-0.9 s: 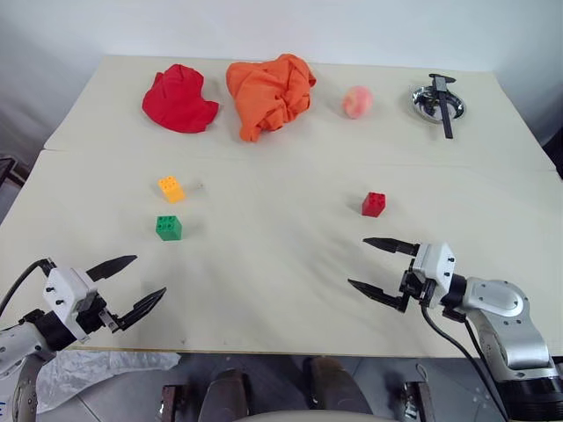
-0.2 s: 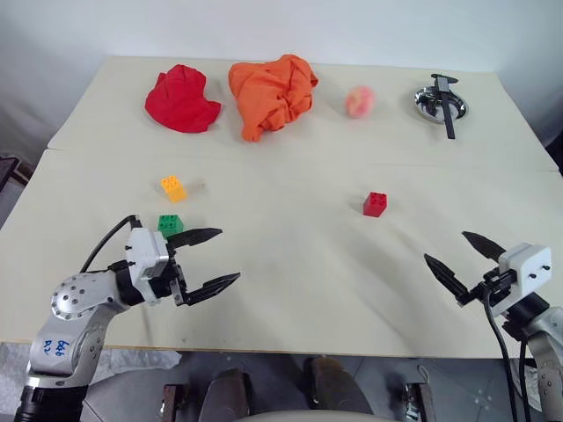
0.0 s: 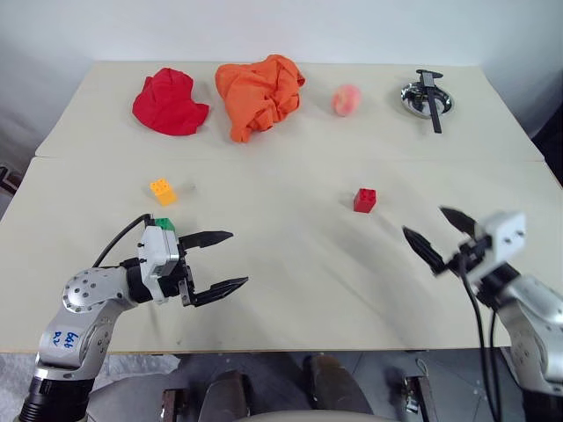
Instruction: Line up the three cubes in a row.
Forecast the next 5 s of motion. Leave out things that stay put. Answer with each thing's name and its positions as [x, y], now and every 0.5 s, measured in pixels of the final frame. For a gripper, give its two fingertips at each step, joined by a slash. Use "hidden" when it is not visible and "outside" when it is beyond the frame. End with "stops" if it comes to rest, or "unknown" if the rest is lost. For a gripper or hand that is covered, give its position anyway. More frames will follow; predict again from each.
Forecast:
red toy brick: [365, 200] [367, 198] [360, 193] [356, 228] [351, 234] [351, 237] [356, 239] [362, 241] [366, 241] stops
green toy brick: [163, 230] [158, 229] [152, 231] [153, 231] [152, 232] [155, 231] [162, 227] [168, 224] [226, 227] [283, 230] [305, 232]
yellow toy brick: [163, 192] [158, 189] [152, 191] [154, 193] [153, 193] [156, 192] [164, 188] [170, 186] [175, 184] stops
left gripper: [234, 235]/[249, 278] [229, 237]/[246, 277] [227, 236]/[245, 274] [218, 241]/[238, 280] [201, 240]/[224, 276] [166, 243]/[196, 267] [155, 231]/[192, 240] [152, 222]/[191, 220] [219, 222]/[240, 228] [285, 223]/[290, 237] [293, 215]/[295, 237]
right gripper: [439, 207]/[402, 227] [374, 186]/[356, 191] [365, 191]/[350, 199] [356, 220]/[351, 240] [354, 213]/[354, 246] [360, 205]/[359, 246] [352, 215]/[350, 259] [347, 225]/[344, 272] [374, 235]/[365, 278] [401, 244]/[386, 285] [400, 243]/[382, 283]

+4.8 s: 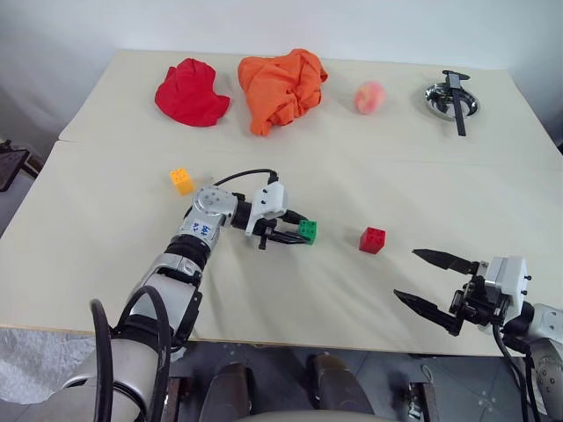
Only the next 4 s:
red toy brick: [372, 241] [365, 239] [367, 240] [376, 243] [376, 244] [379, 244] [383, 245] [387, 246] [390, 247]
green toy brick: [307, 232] [302, 231] [305, 231] [314, 232] [313, 232] [317, 231] [320, 231] [323, 231] [326, 232]
yellow toy brick: [182, 181] [174, 183] [178, 182] [188, 180] [188, 179] [196, 176] [223, 194] [249, 212] [268, 223]
left gripper: [312, 223]/[311, 240] [264, 204]/[272, 233] [181, 218]/[206, 243] [120, 226]/[162, 229] [159, 176]/[203, 175] [187, 174]/[220, 174] [217, 190]/[237, 197] [248, 206]/[254, 219] [268, 215]/[267, 233]
right gripper: [412, 251]/[393, 290] [382, 232]/[366, 273] [353, 219]/[341, 264] [335, 220]/[327, 269] [333, 223]/[327, 272] [331, 223]/[324, 271] [348, 230]/[338, 277] [366, 238]/[353, 283] [377, 244]/[362, 288]

